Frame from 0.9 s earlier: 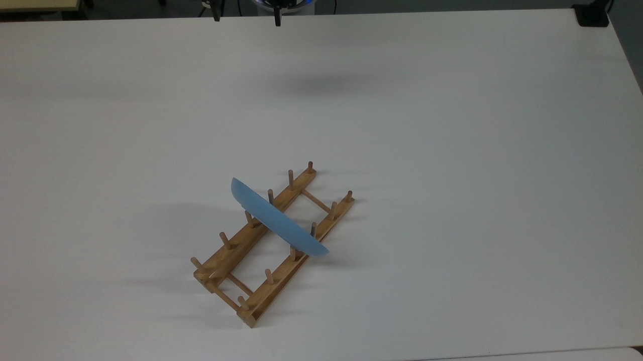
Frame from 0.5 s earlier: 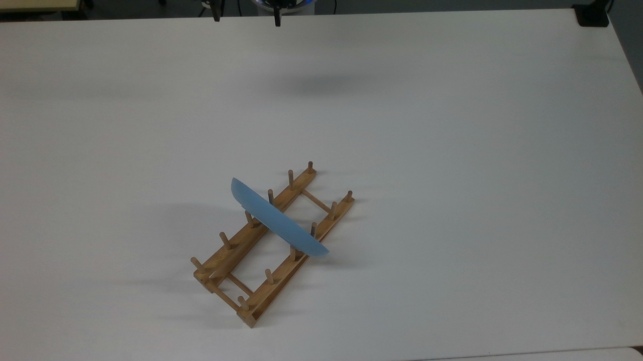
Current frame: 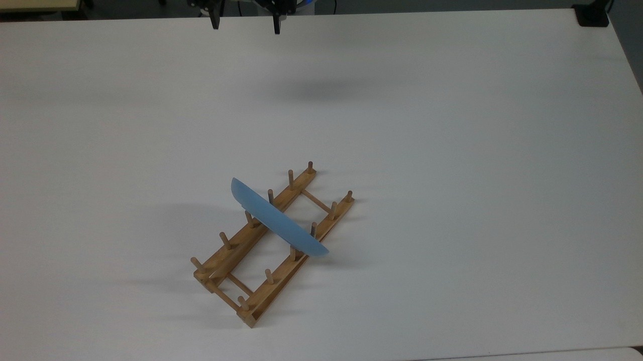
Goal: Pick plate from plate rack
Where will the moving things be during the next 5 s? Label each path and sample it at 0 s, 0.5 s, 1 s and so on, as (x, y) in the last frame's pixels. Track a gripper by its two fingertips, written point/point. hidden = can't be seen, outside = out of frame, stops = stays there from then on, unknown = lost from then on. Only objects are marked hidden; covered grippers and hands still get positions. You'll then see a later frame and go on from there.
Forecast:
blue plate: (279, 218) (279, 218) (279, 218) (279, 218) (274, 219) (272, 228) (275, 233) (275, 233) (275, 233) (277, 229) (272, 217)
wooden plate rack: (273, 244) (273, 244) (273, 244) (273, 244) (270, 245) (269, 253) (269, 257) (269, 257) (269, 257) (273, 253) (275, 251)
gripper: (219, 27)/(275, 31) (202, 94)/(262, 100) (217, 173)/(256, 176) (229, 192)/(238, 192) (218, 188)/(247, 192) (228, 191)/(233, 192) (219, 179)/(220, 179) (209, 179)/(243, 184) (219, 192)/(243, 195) (228, 198)/(232, 199) (216, 188)/(220, 189)

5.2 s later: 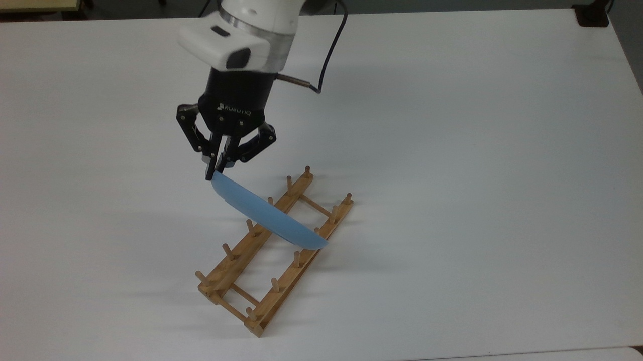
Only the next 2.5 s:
blue plate: (268, 212) (309, 166) (326, 110) (316, 89) stops
gripper: (210, 178)/(214, 178) (255, 145)/(259, 145) (278, 107)/(281, 105) (279, 115)/(281, 113) (261, 125)/(295, 103) (253, 63)/(305, 61)

